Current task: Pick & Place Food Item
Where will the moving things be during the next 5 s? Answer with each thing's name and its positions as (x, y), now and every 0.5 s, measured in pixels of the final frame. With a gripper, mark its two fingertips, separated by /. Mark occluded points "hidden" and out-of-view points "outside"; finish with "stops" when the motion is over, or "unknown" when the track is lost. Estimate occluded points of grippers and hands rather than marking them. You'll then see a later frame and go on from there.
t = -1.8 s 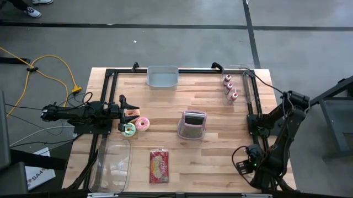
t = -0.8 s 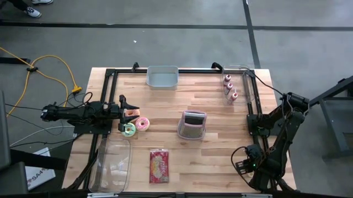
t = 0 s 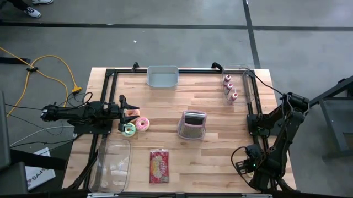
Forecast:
dark blue thread spool: hidden hidden hidden hidden (238, 128) (238, 119) (237, 108) (235, 97) (235, 87) (242, 84) (243, 83)
robot's right gripper: (248, 165)/(252, 164) (249, 153)/(253, 152) (249, 140)/(253, 139) (246, 135)/(250, 134) (243, 127)/(247, 126) (243, 116)/(246, 114) (240, 105)/(244, 104) (236, 91)/(239, 89) (238, 83)/(241, 82) (244, 81)/(248, 80) (245, 79)/(249, 79)

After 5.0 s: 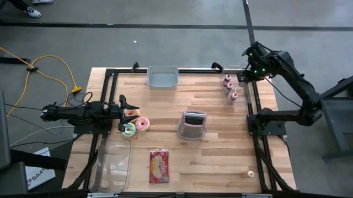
dark blue thread spool: (243, 83) (243, 84) (242, 92) (242, 95) (242, 97) (242, 97) (242, 97) (242, 97) hidden hidden hidden
robot's right gripper: (245, 79)/(249, 79) (248, 84)/(252, 83) (244, 90)/(248, 89) (241, 93)/(245, 93) (240, 95)/(244, 95) (240, 95)/(245, 95) (240, 94)/(246, 94) (242, 90)/(248, 91) (241, 89)/(247, 89) (232, 90)/(236, 89) (227, 104)/(230, 101)

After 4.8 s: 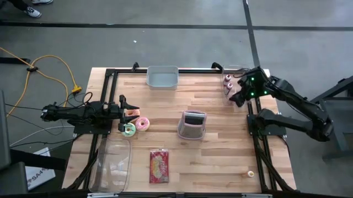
robot's right gripper: (229, 98)/(231, 96) (226, 112)/(228, 108) (229, 129)/(228, 125) (228, 156)/(225, 150) (229, 165)/(226, 159) (228, 165)/(227, 159) (227, 162)/(225, 156) (232, 160)/(230, 153) (236, 156)/(235, 149) (244, 163)/(242, 156) (254, 171)/(253, 164)

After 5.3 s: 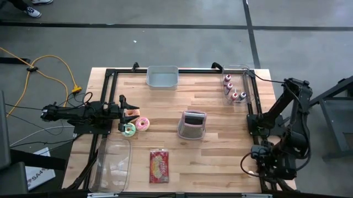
robot's right gripper: (258, 173)/(258, 166) (259, 171)/(260, 165) (261, 171)/(262, 165) (259, 175)/(261, 168) (251, 173)/(255, 167) (251, 173)/(255, 167) (251, 173)/(255, 167) (249, 175)/(254, 170) stops

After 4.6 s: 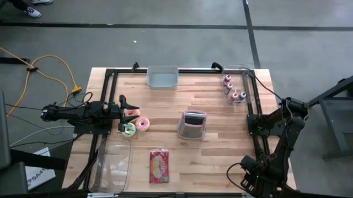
peach thread spool: (248, 174) (248, 174) (248, 174) (248, 174) (248, 174) (248, 174) (248, 174) (248, 174) (248, 173) (247, 169) (245, 162)
robot's right gripper: (249, 177)/(252, 172) (249, 177)/(253, 172) (249, 177)/(253, 171) (249, 177)/(253, 172) (249, 177)/(253, 172) (249, 177)/(253, 172) (249, 176)/(252, 172) (249, 176)/(252, 173) (249, 174)/(251, 171) (251, 168)/(253, 165) (248, 164)/(251, 160)

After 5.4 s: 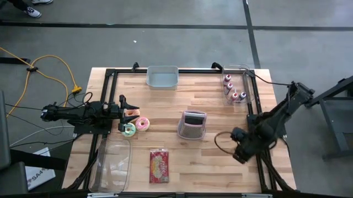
peach thread spool: (237, 150) (229, 130) (225, 112) (225, 99) (232, 92) (237, 87) (243, 80) (242, 78) (238, 78) stops
robot's right gripper: (239, 150)/(241, 146) (230, 130)/(233, 127) (224, 113)/(226, 110) (222, 97)/(224, 95) (228, 89)/(231, 86) (236, 85)/(239, 83) (245, 76)/(249, 75) (244, 77)/(248, 75) (238, 75)/(242, 73) (235, 74)/(239, 73) (235, 75)/(239, 74)

